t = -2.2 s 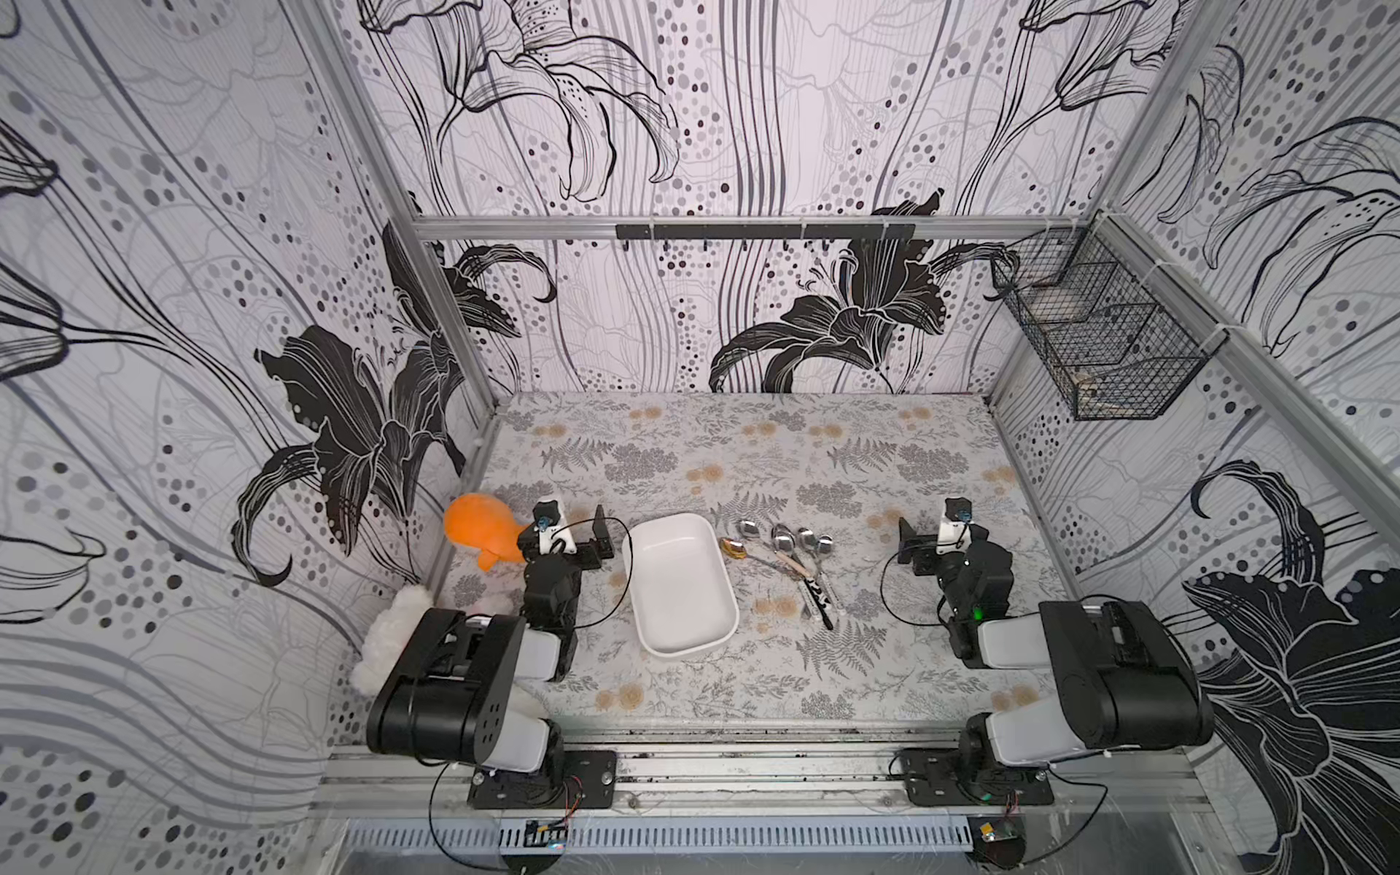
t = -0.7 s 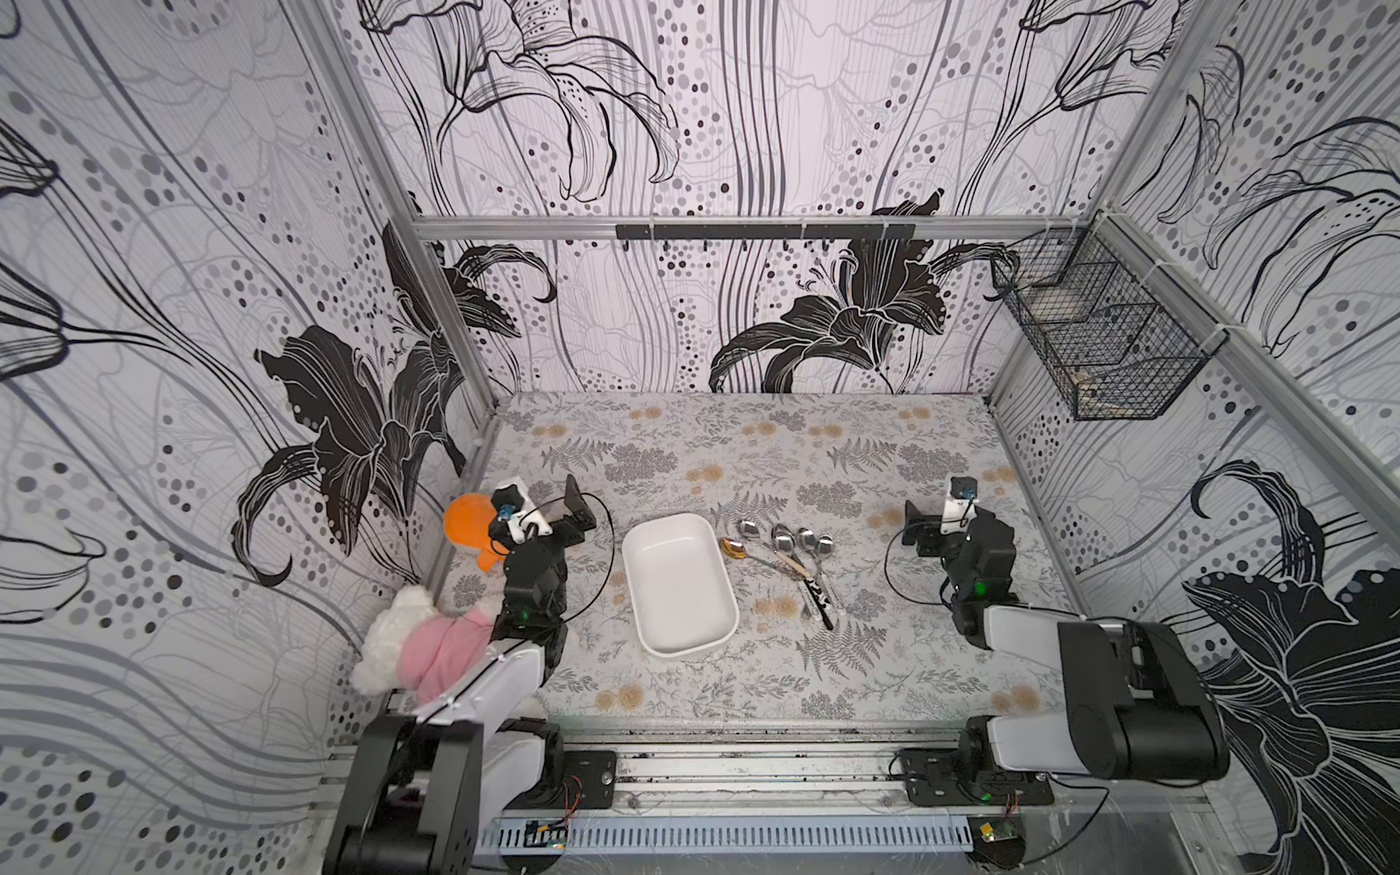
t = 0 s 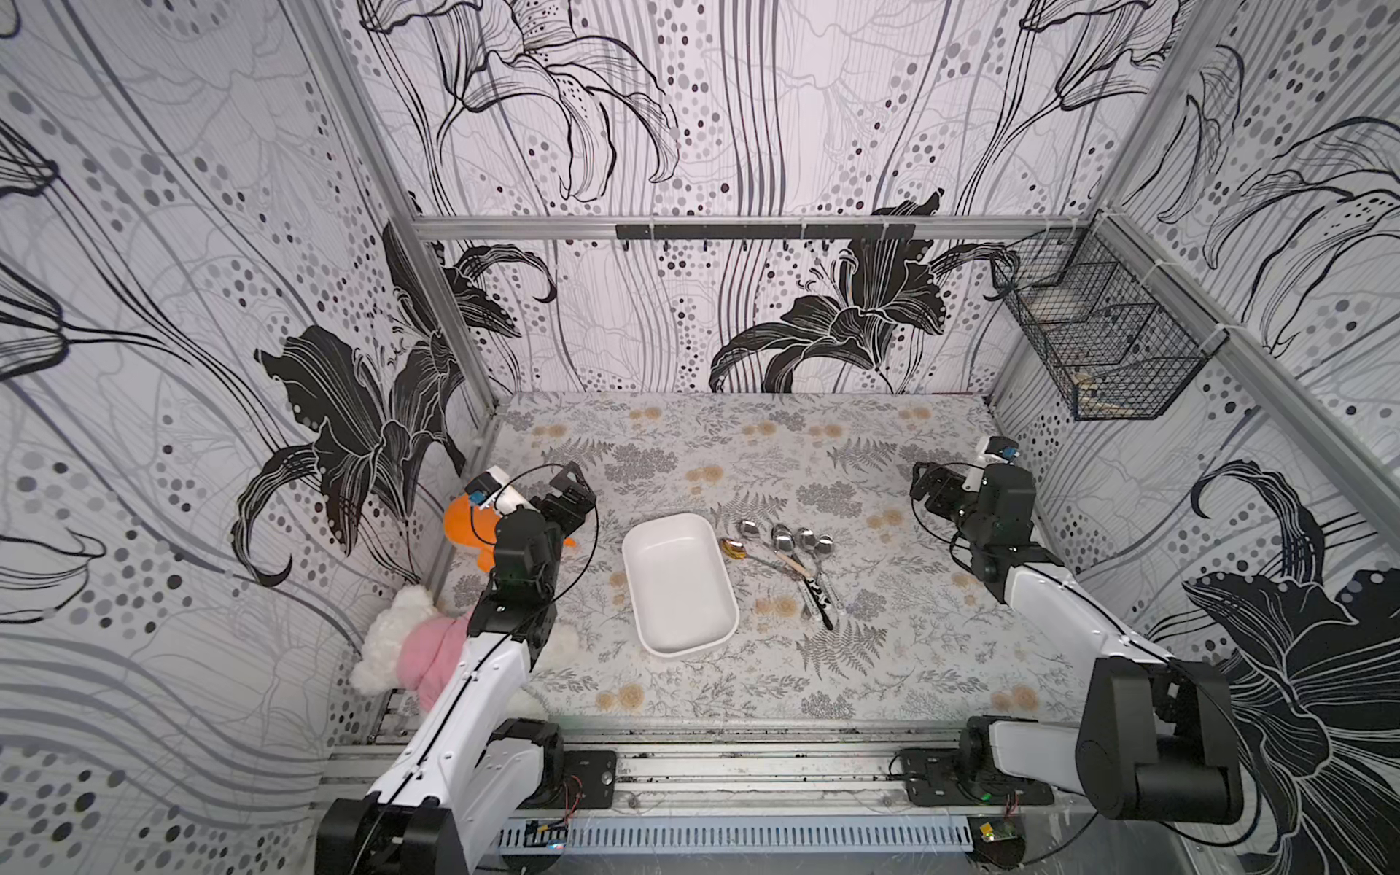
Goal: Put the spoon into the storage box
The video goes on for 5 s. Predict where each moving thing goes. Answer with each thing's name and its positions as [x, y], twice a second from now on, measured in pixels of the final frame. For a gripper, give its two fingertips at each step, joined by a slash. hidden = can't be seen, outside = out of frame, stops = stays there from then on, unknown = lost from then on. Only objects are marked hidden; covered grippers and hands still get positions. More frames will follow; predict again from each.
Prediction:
gold ornate spoon: [761, 560] [761, 560] [761, 560] [761, 560] [761, 560] [761, 560] [760, 559] [757, 545] [711, 537] [660, 556] [657, 574]
robot's left gripper: [538, 497]/[574, 465] [549, 504]/[586, 473] [545, 531]/[587, 504] stops
robot's right gripper: [915, 466]/[959, 485] [908, 456]/[947, 477] [760, 487]/[801, 479] [725, 524]/[750, 508] [748, 558]/[765, 545] [754, 563]/[765, 554] [759, 559]/[762, 557] [757, 546]/[758, 545] [700, 525]/[702, 524] [662, 560]/[664, 560] [655, 573]/[657, 573]

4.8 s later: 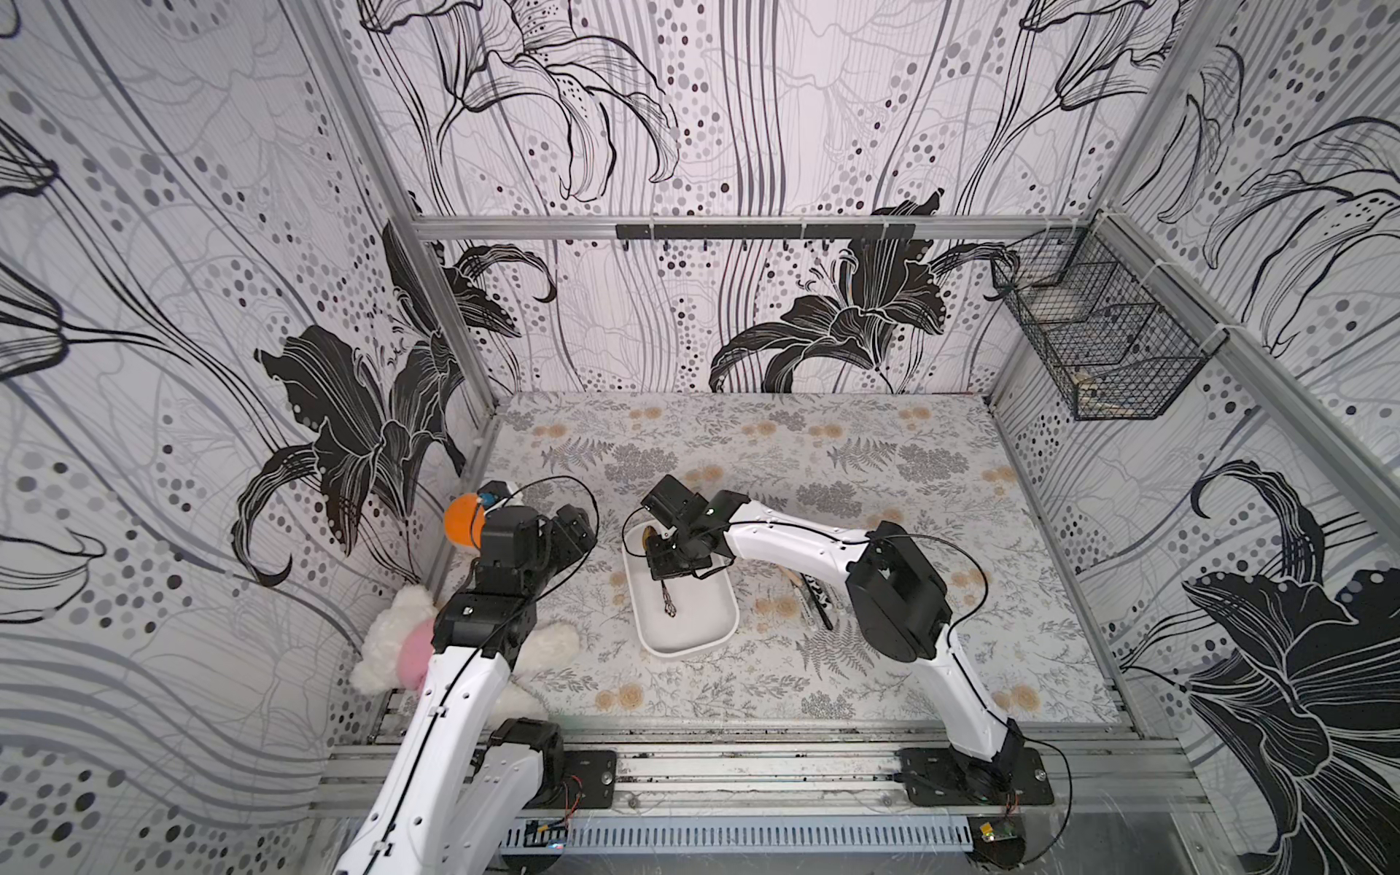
robot's left gripper: [543, 540]/[586, 513] [543, 541]/[586, 514] [544, 541]/[586, 514] [671, 503]/[717, 494] [798, 544]/[839, 546] [776, 554]/[813, 553] [764, 563]/[793, 560] [758, 563]/[779, 560] [754, 563]/[770, 561] [741, 564]/[758, 563] [741, 566]/[749, 566]
robot's right gripper: [658, 568]/[660, 567] [654, 580]/[660, 579] [657, 568]/[672, 564] [805, 490]/[821, 492] [849, 513]/[865, 517] stops

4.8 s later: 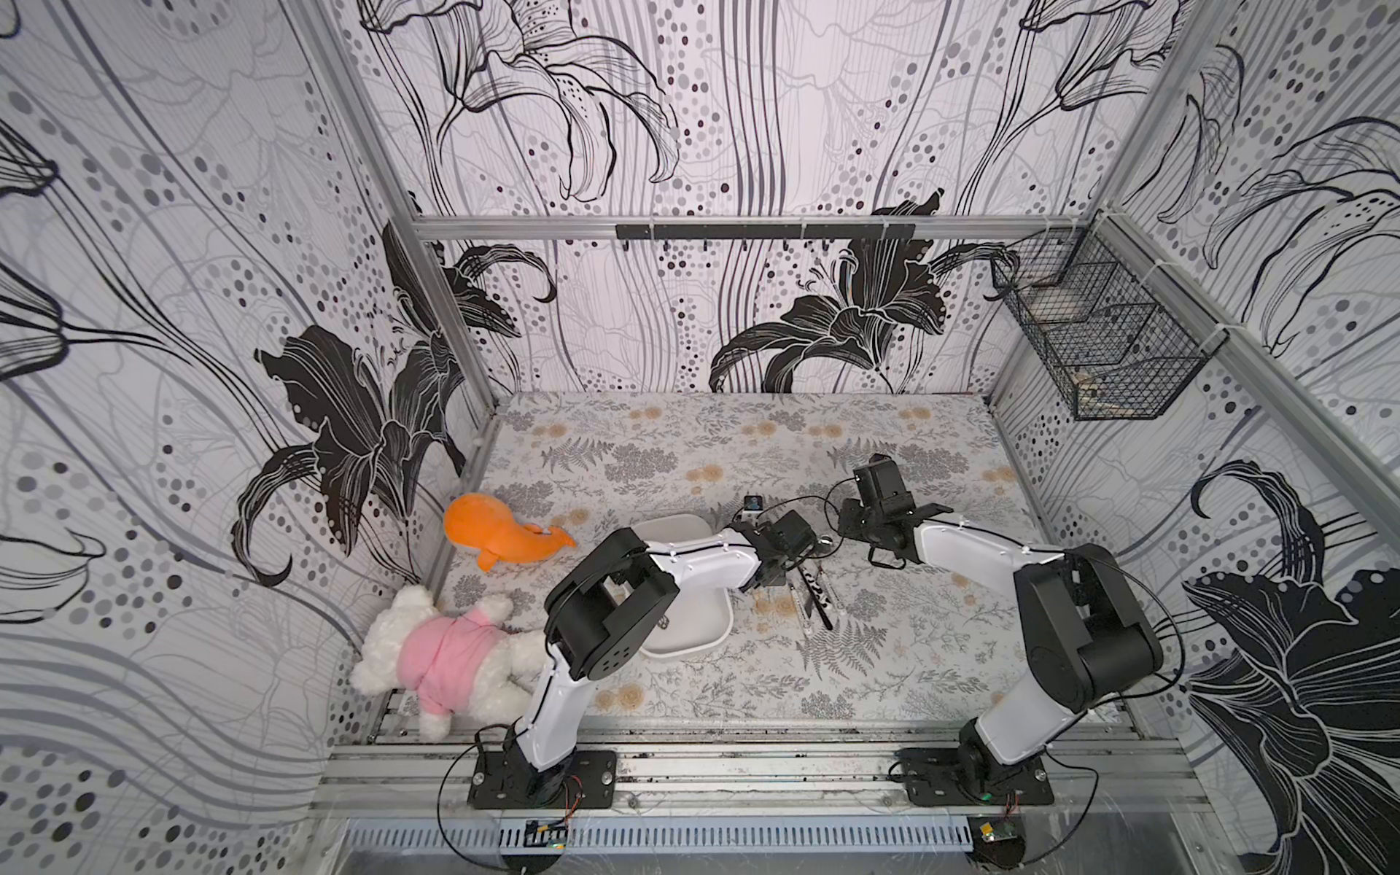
wooden-handled spoon: [770, 558] [770, 558] [768, 558] [764, 550] hidden hidden hidden [667, 577] stops
robot's left gripper: [740, 566]/[752, 566] [744, 565]/[750, 565] [747, 566]/[753, 566] [757, 552]/[763, 552] [716, 556]/[723, 556] [678, 582]/[684, 581] [667, 586]/[673, 585] [660, 586]/[676, 583] [631, 551]/[658, 543] [605, 552]/[635, 544] [600, 554]/[631, 547]
robot's right gripper: [845, 518]/[861, 521] [844, 517]/[860, 520] [844, 516]/[859, 520] [844, 516]/[859, 520] [842, 516]/[858, 520] [840, 516]/[855, 520] [838, 521]/[854, 524] [836, 521]/[854, 525] [819, 516]/[838, 518] [777, 580]/[794, 576] [781, 608]/[799, 603]

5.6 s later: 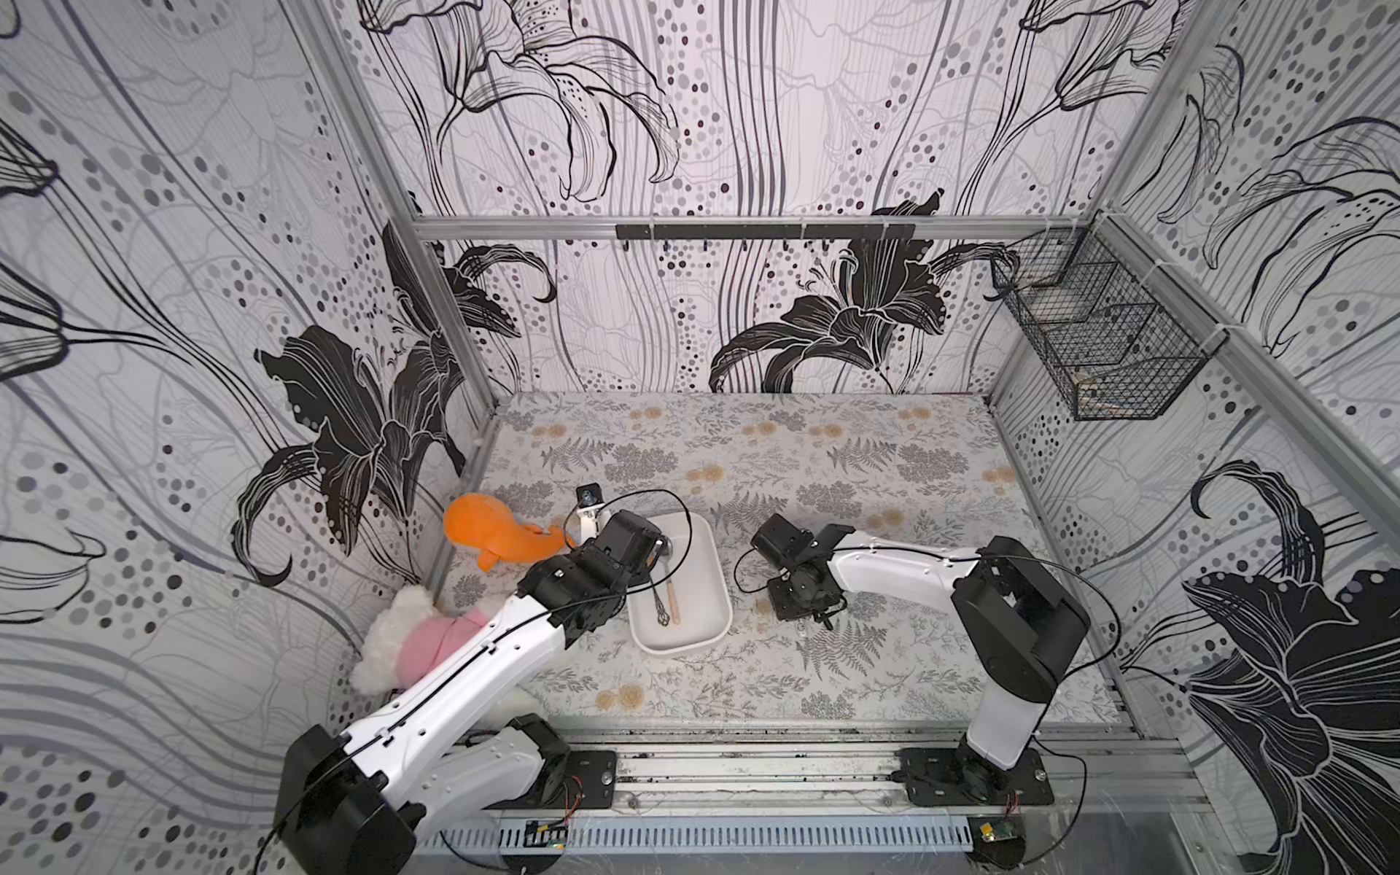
pale-handled spoon: [792, 586] [783, 582] [707, 532] [689, 553] [684, 570] stops
robot's left gripper: [599, 555]/[630, 547] [595, 553]/[625, 545] [574, 550]/[605, 540] [570, 549]/[602, 538] [572, 549]/[603, 539] [572, 549]/[604, 539] [585, 551]/[618, 542] [751, 535]/[784, 536] [786, 544]/[810, 545] [783, 556]/[808, 557] [778, 580]/[803, 583]
robot's right gripper: [787, 610]/[800, 607] [785, 597]/[792, 595] [704, 548]/[711, 546] [679, 575]/[686, 574] [684, 584]/[691, 583] [683, 590]/[694, 588] [705, 534]/[722, 531] [847, 524]/[863, 528] stops

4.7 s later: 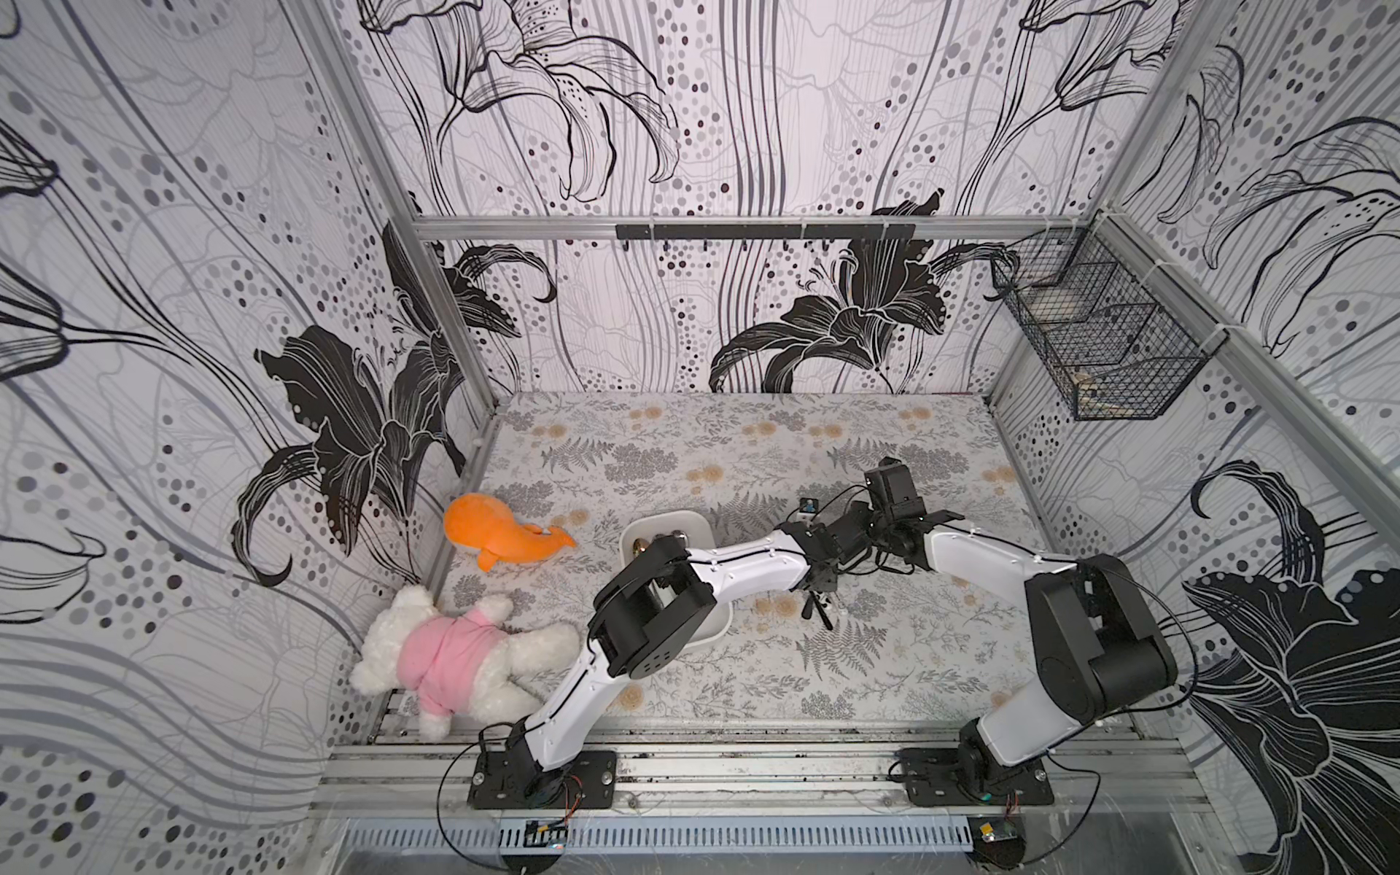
spoon with black-and-white patterned handle: [805, 569] hidden hidden hidden hidden hidden hidden hidden [707, 571] stops
black spoon: [805, 582] [781, 586] stops
robot's left gripper: [786, 566]/[812, 568] [768, 586]/[792, 589] [768, 589]/[777, 590] [770, 586]/[778, 587] [767, 567]/[776, 568] [700, 558]/[708, 557] [699, 582]/[707, 581] [702, 585]/[710, 584] [702, 587]/[712, 585] [699, 567]/[722, 562] [641, 528]/[672, 520]
robot's right gripper: [851, 520]/[865, 524] [849, 520]/[863, 524] [848, 521]/[862, 524] [848, 521]/[862, 524] [847, 521]/[862, 524] [847, 520]/[861, 524] [846, 520]/[860, 524] [845, 520]/[859, 524] [844, 521]/[858, 524] [844, 521]/[858, 525] [813, 532]/[827, 533]

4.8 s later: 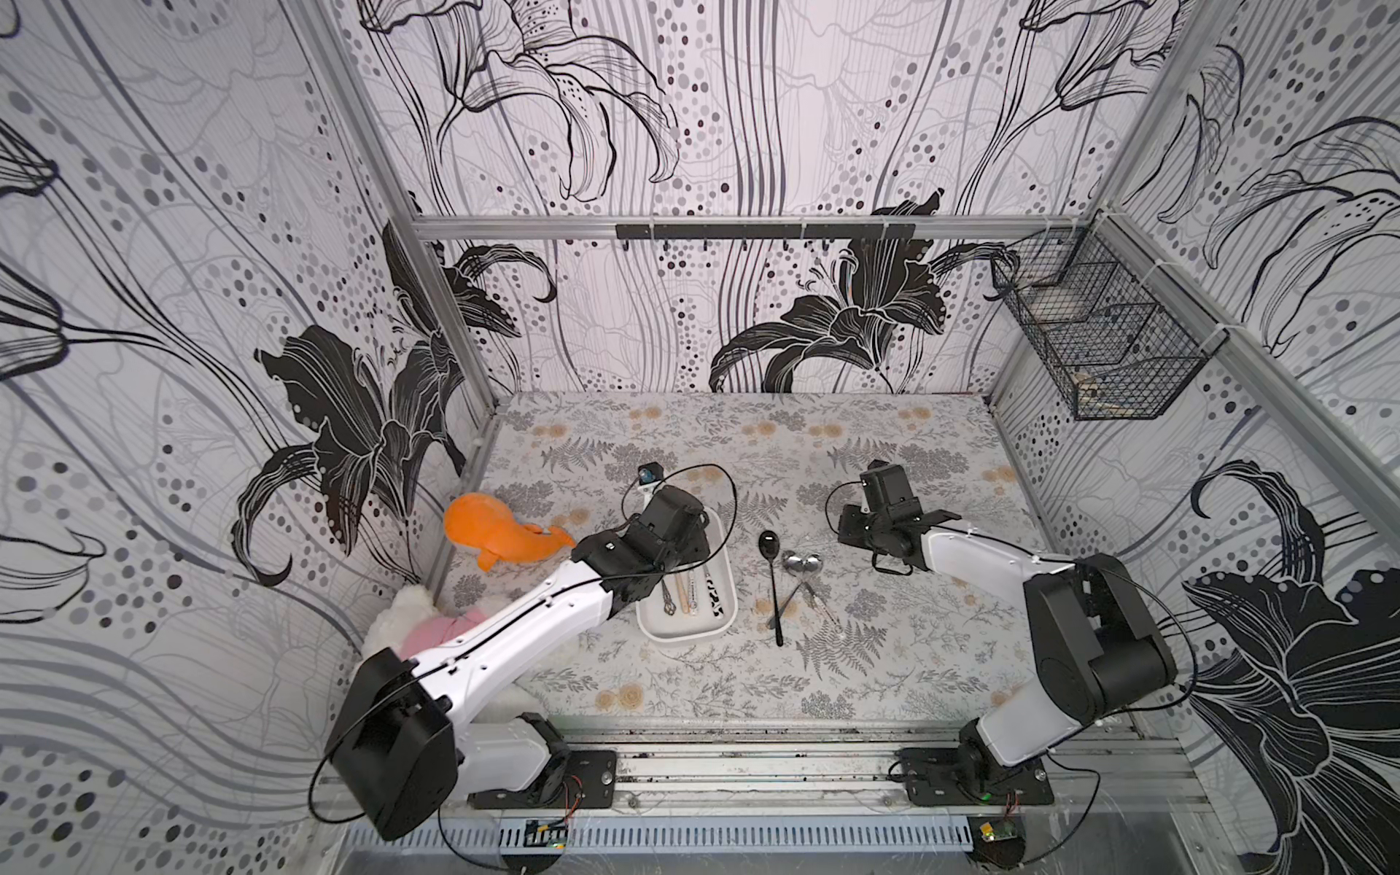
silver spoon: [812, 586] [812, 586] [812, 586] [812, 589] [810, 586] [748, 541] [686, 538] [669, 558] [667, 569] stops
robot's left gripper: [672, 533]/[700, 527] [617, 534]/[651, 527] [609, 546]/[643, 539] [607, 547]/[642, 541] [606, 546]/[641, 540] [599, 544]/[635, 537] [595, 544]/[632, 535] [591, 543]/[629, 534] [590, 543]/[628, 534] [589, 543]/[627, 534] [638, 545]/[675, 541]
robot's right gripper: [839, 525]/[853, 529] [802, 567]/[817, 565] [817, 620]/[834, 617] [819, 627]/[833, 623] [820, 621]/[828, 619] [766, 577]/[774, 576] [673, 563]/[680, 562] [663, 587]/[670, 587] [664, 591]/[674, 590] [669, 583]/[682, 581] [818, 512]/[831, 514]

